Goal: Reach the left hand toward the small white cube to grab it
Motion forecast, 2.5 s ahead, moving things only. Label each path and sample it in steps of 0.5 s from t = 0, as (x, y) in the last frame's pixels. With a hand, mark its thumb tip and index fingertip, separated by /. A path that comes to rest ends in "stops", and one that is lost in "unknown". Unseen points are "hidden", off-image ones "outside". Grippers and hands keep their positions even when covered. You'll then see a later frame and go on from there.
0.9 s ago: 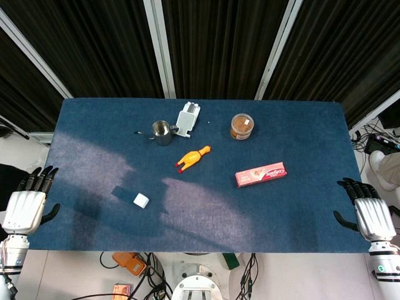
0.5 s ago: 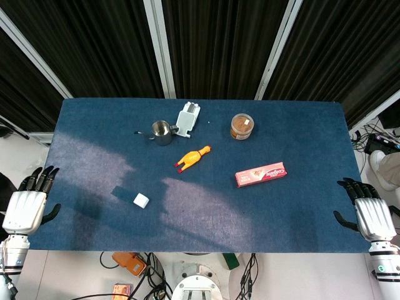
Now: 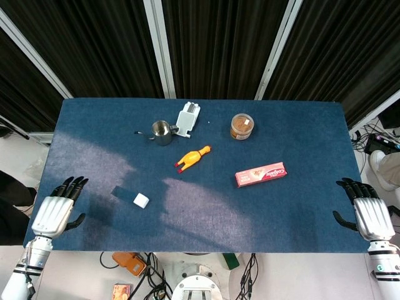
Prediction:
left hand: (84, 214)/(88, 179) (120, 216)/(132, 184) (137, 214)/(150, 186) (144, 212)/(154, 191) (140, 208)/(148, 190) (139, 204)/(145, 188)

